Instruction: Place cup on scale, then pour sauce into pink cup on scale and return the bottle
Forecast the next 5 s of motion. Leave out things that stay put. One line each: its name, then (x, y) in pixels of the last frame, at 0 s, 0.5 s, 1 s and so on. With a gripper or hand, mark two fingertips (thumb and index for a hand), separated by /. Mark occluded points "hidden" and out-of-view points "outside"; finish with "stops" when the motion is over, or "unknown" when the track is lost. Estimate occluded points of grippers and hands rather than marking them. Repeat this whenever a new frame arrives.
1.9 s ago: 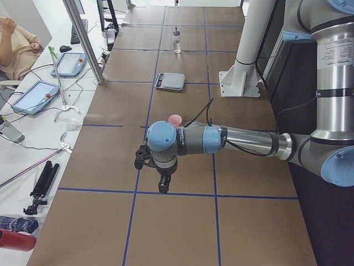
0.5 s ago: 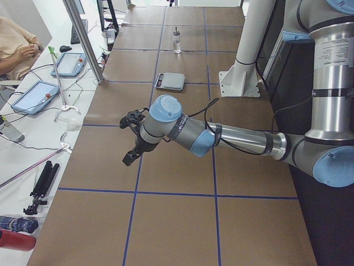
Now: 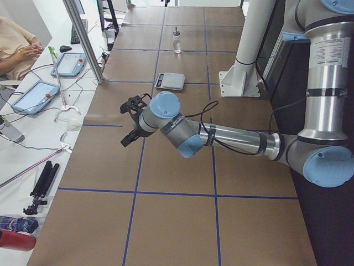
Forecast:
pink cup: hidden hidden hidden (175, 123) (175, 123) (175, 119) (172, 108) (166, 79) (167, 73) (169, 72) (171, 73)
hand on the left: (34, 48)/(42, 49) (24, 35)/(30, 34) (14, 23)/(18, 18) (7, 14)/(10, 7) (10, 14)/(12, 7) (11, 12)/(16, 8) (12, 9)/(19, 9) (10, 7)/(18, 6) (8, 7)/(16, 6) (7, 7)/(14, 6) outside
hand on the right: (33, 44)/(35, 50) (25, 33)/(26, 34) (17, 22)/(18, 18) (11, 13)/(12, 6) (14, 10)/(15, 2) (14, 10)/(16, 4) (14, 12)/(16, 7) (12, 11)/(11, 6) (11, 12)/(10, 6) (10, 11)/(8, 6) (7, 8)/(3, 4)
robot's left gripper: (125, 145)/(141, 133) (144, 131)/(153, 116) (160, 127)/(162, 115) (171, 131)/(172, 121) (174, 129)/(175, 124) (175, 123)/(175, 122) (172, 112)/(172, 111) (165, 82)/(165, 81) (168, 72)/(168, 72) (170, 73)/(170, 72) (171, 73)/(171, 73)

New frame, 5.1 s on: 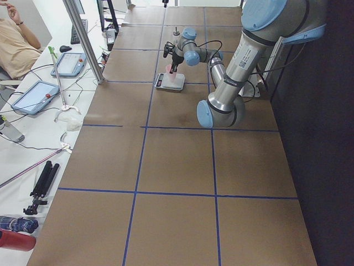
hand on the right: (7, 8)/(2, 4) (6, 14)/(2, 9) (6, 16)/(1, 12) (10, 23)/(5, 20) (10, 27)/(7, 28) (8, 28)/(5, 31) (5, 26)/(1, 29) (5, 25)/(1, 25) (5, 24)/(0, 22) (5, 25)/(0, 24) (5, 26)/(1, 27)
robot's left gripper: (171, 73)/(171, 73) (171, 75)/(172, 71) (167, 75)/(171, 66) (144, 93)/(154, 86) (126, 140)/(140, 128) (143, 190)/(152, 172) (149, 194)/(157, 175) stops
robot's right gripper: (163, 5)/(162, 0) (163, 5)/(161, 0) (163, 4)/(161, 0) (165, 9)/(165, 6) (171, 13)/(171, 9) (175, 22)/(174, 18) (180, 26)/(179, 21) (180, 34)/(179, 29) (179, 40)/(178, 35) (179, 43)/(178, 37) (178, 45)/(177, 39)

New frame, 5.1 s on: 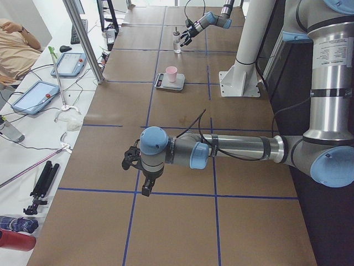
clear glass sauce bottle: (176, 42) (176, 42) (176, 42) (176, 42) (176, 42) (175, 42) (173, 42) (172, 41) (169, 41) (166, 42) (163, 42)
hand on the right: (6, 27)/(1, 28) (6, 23)/(1, 22) (6, 20)/(1, 16) (6, 16)/(1, 10) (6, 16)/(2, 11) (7, 16)/(3, 11) (8, 17)/(4, 11) (9, 18)/(6, 11) (9, 17)/(5, 11) (7, 17)/(3, 11) (5, 17)/(1, 11)
robot's right gripper: (178, 45)/(177, 39) (177, 45)/(176, 38) (177, 45)/(175, 38) (176, 45)/(175, 38) (175, 44)/(174, 37) (174, 43)/(173, 37) (172, 43)/(171, 38) (169, 41)/(168, 36) (165, 42)/(164, 37) (160, 43)/(159, 38) (159, 46)/(158, 38)

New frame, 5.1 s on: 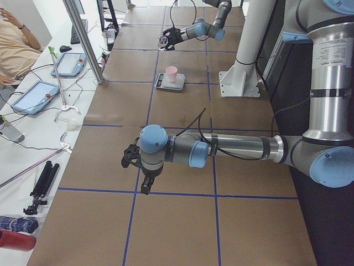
clear glass sauce bottle: (163, 42) (165, 47) (167, 52) stops
robot's right gripper: (160, 47)/(158, 38) (165, 52)/(163, 43) (164, 56)/(163, 48) (162, 54)/(161, 46) stops

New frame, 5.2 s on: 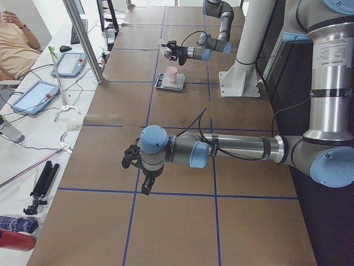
clear glass sauce bottle: (165, 50) (166, 52) (166, 54) (167, 54) (169, 48) (171, 42) (171, 41) (171, 41) stops
robot's left gripper: (149, 190)/(157, 171) (148, 190)/(156, 171) (149, 189)/(157, 170) (149, 190)/(157, 171) (149, 190)/(157, 171) (153, 194)/(160, 174) (165, 201)/(170, 180) (163, 198)/(168, 178) stops
robot's right gripper: (161, 52)/(160, 44) (161, 54)/(160, 45) (163, 57)/(161, 48) (162, 57)/(161, 49) (163, 48)/(162, 41) (166, 43)/(166, 38) (167, 42)/(167, 37) (167, 42)/(167, 37) (168, 40)/(169, 36) (169, 42)/(170, 37) (170, 43)/(171, 38)

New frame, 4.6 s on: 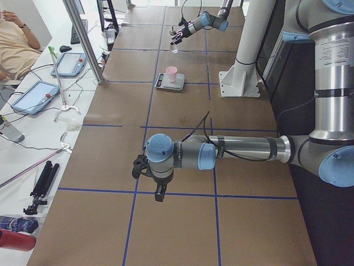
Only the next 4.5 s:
robot's right gripper: (169, 42)/(170, 37) (170, 43)/(171, 38) (170, 43)/(171, 38) (170, 43)/(171, 39) (170, 43)/(172, 38) (171, 44)/(172, 37) (175, 46)/(175, 39) (179, 46)/(180, 39) (181, 40)/(181, 32) (175, 30)/(175, 20)

